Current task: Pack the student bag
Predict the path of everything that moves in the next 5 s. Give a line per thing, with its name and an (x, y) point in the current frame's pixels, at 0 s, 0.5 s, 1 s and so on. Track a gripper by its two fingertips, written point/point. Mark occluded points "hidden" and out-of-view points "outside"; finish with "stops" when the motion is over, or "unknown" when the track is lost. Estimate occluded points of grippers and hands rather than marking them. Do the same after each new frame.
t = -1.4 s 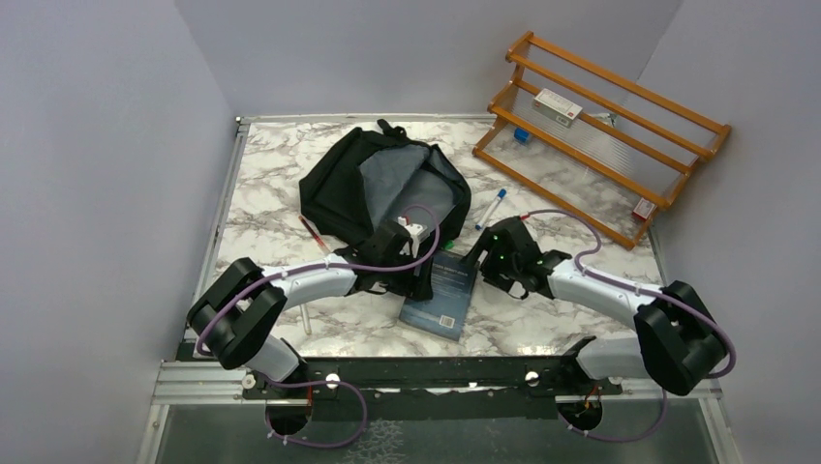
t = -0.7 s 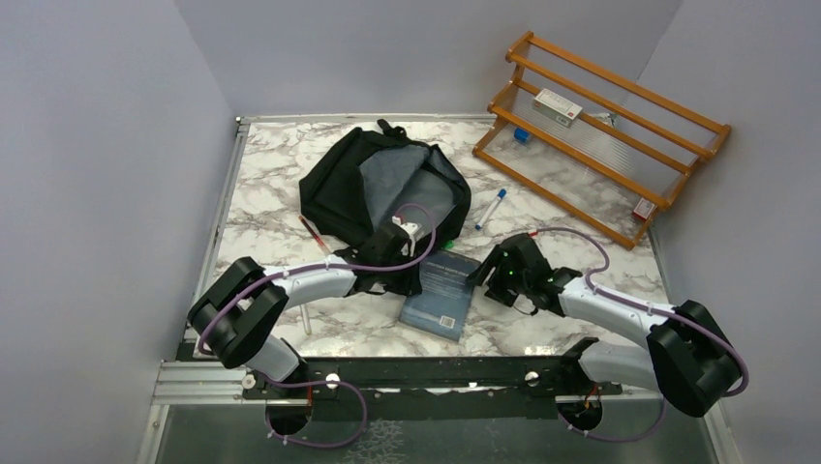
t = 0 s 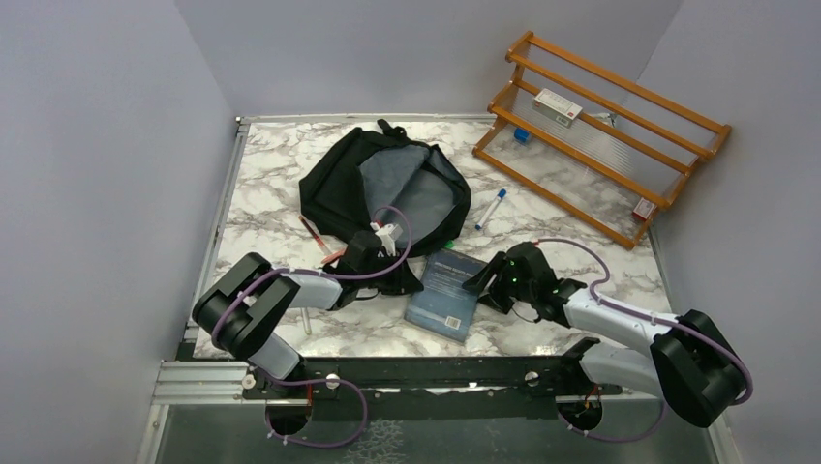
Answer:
blue book: (445, 295) (445, 293) (444, 292) (444, 291) (468, 272) (484, 245) (466, 245) (444, 261) (443, 262) (442, 257) (437, 237)
robot's left gripper: (417, 290)/(421, 290) (416, 290)/(419, 290) (414, 287)/(417, 287) (416, 286)/(418, 286) (409, 285)/(421, 284) (405, 221)/(428, 230) (407, 182)/(426, 216) (420, 198)/(428, 240) (432, 227)/(433, 248) (433, 242)/(432, 247) (420, 228)/(421, 233)
robot's right gripper: (464, 286)/(478, 299) (465, 286)/(477, 300) (462, 284)/(473, 298) (457, 291)/(463, 299) (479, 281)/(481, 283) (504, 249)/(508, 250) (475, 236)/(477, 233) (463, 261)/(463, 257) (461, 260)/(461, 255) (460, 260)/(461, 250) (458, 252)/(471, 226)

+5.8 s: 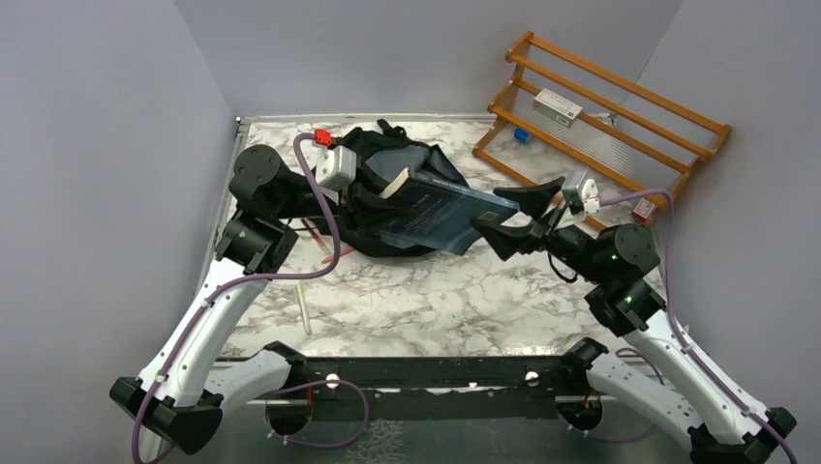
blue book: (441, 213) (449, 211) (454, 208) (457, 210) (460, 215) (460, 214) (460, 205) (469, 189) (483, 186) (489, 191) (499, 189)
robot's left gripper: (418, 202)/(418, 209) (419, 198)/(419, 206) (420, 192)/(420, 200) (419, 192)/(419, 200) (422, 196)/(422, 204) (422, 191)/(422, 198) (422, 190)/(422, 198) (413, 147)/(431, 176) (380, 163)/(408, 177) (378, 170)/(405, 189) (381, 190)/(400, 212)
robot's right gripper: (475, 217)/(494, 188) (468, 235)/(481, 201) (459, 231)/(460, 208) (459, 230)/(460, 215) (464, 232)/(464, 224) (463, 240)/(465, 218) (466, 230)/(467, 224) (478, 204)/(482, 202) (486, 213)/(491, 213) (494, 209)/(500, 210) (500, 209)/(505, 209)

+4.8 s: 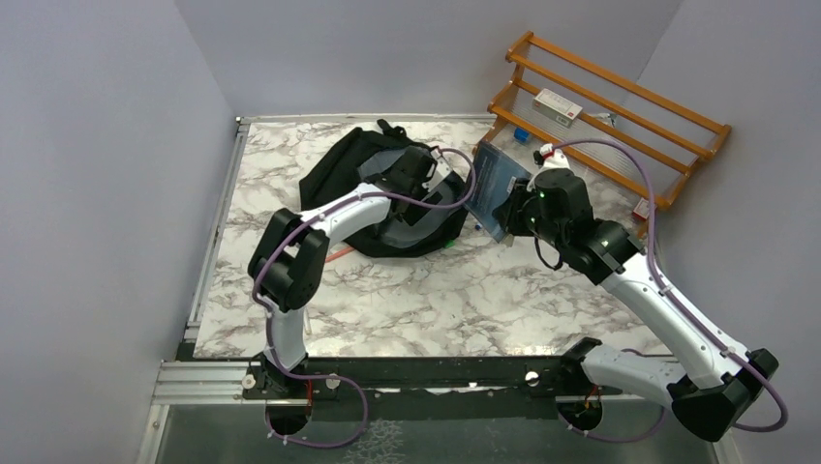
blue book: (498, 191) (502, 185) (503, 184) (473, 188) (438, 200) (419, 196) (403, 187) hidden hidden hidden hidden
robot's left gripper: (387, 187)/(409, 210) (380, 193)/(388, 202) (383, 190)/(383, 190) (383, 182)/(383, 182) (388, 181)/(388, 181) (389, 179)/(389, 179) (391, 177)/(391, 177) (392, 175)/(392, 175) stops
robot's right gripper: (497, 210)/(503, 210) (500, 206)/(506, 207) (505, 204)/(509, 206) (467, 205)/(471, 207) (438, 212)/(441, 215) (414, 205)/(416, 208) (393, 195)/(395, 198) (376, 185)/(378, 188) (369, 179)/(371, 181) (370, 181)/(381, 189) (387, 177)/(402, 185)

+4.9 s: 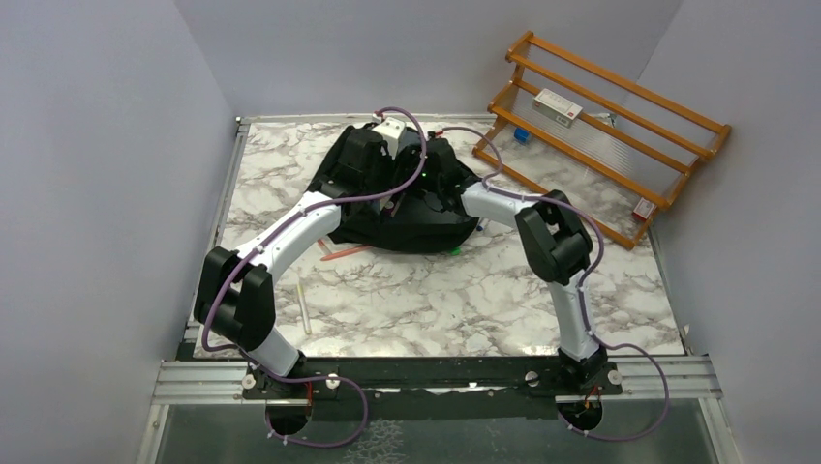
robot's left gripper: (386, 172)/(386, 172) (385, 172)/(385, 172) (397, 170)/(408, 175) (368, 173)/(391, 175) (369, 186)/(388, 187) (391, 184)/(392, 184) (424, 191)/(424, 191) (428, 198)/(428, 198) (431, 202)/(431, 202) (440, 213)/(440, 213) (442, 222)/(447, 226)
robot's right gripper: (381, 178)/(396, 186) (415, 166)/(432, 171) (448, 192)/(467, 195) (463, 213)/(483, 216) (465, 218)/(485, 220) (469, 220)/(489, 223) (470, 221)/(492, 230) (452, 212)/(472, 222) (458, 218)/(463, 220) (466, 218)/(466, 218) (469, 221)/(469, 221)

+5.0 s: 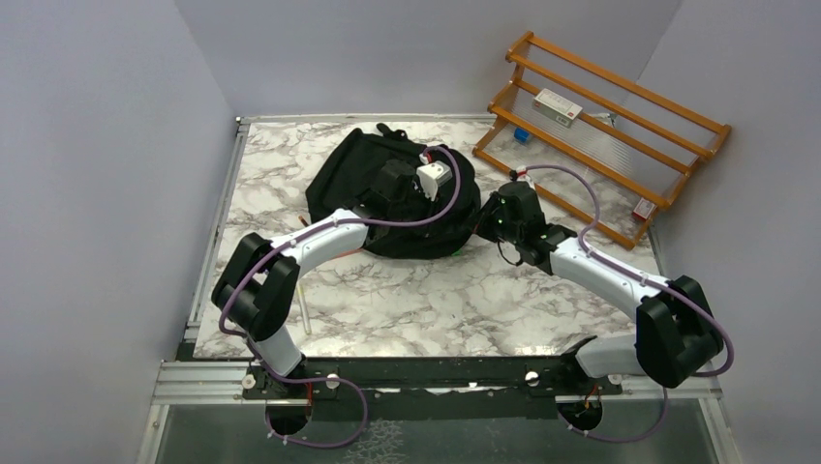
robot's left gripper: (442, 222)/(447, 226) (437, 224)/(450, 235) (438, 206)/(459, 219) (423, 199)/(446, 208) (418, 206)/(441, 215) (417, 208)/(440, 217) (424, 199)/(446, 207) (450, 186)/(469, 194) (447, 202)/(466, 210) (419, 167)/(441, 174) (371, 159)/(395, 161)
robot's right gripper: (469, 221)/(469, 221) (474, 219)/(474, 219) (477, 218)/(479, 219) (479, 185)/(493, 187) (474, 191)/(486, 191) (477, 196)/(485, 195) (483, 195)/(483, 195) (485, 187)/(485, 187) (484, 186)/(484, 186) (485, 186)/(485, 186) (478, 168)/(482, 168)

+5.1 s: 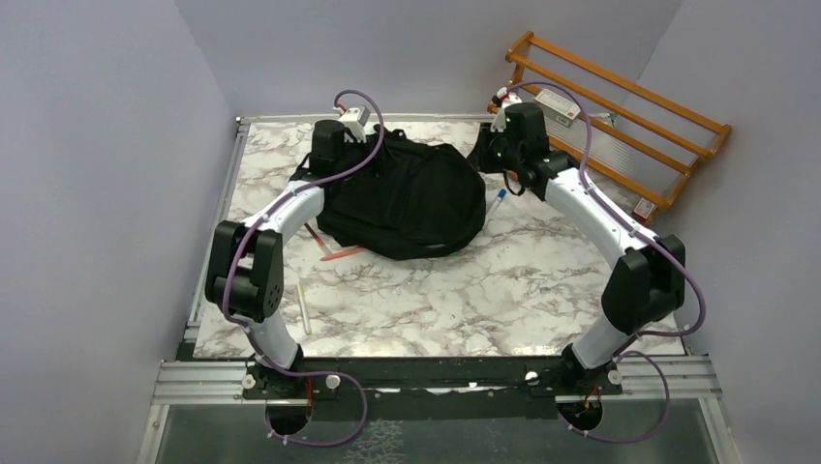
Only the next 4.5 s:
black backpack: (399, 195) (399, 195) (399, 195) (400, 195) (401, 194) (403, 193) (401, 192) (398, 195) (418, 196) (449, 198)
robot's left gripper: (375, 162)/(398, 163) (377, 163)/(400, 165) (372, 175)/(395, 176) (329, 196)/(358, 185) (332, 235)/(359, 219) (348, 226)/(359, 219) (351, 181)/(352, 181) (345, 172)/(353, 169) (352, 160)/(369, 156) (408, 186)/(425, 188)
robot's right gripper: (469, 159)/(473, 159) (444, 146)/(450, 146) (434, 140)/(446, 136) (442, 152)/(461, 144) (443, 173)/(460, 166) (450, 177)/(453, 176) (450, 177)/(450, 177) (440, 213)/(448, 211) (453, 175)/(465, 173) (459, 172)/(470, 172)

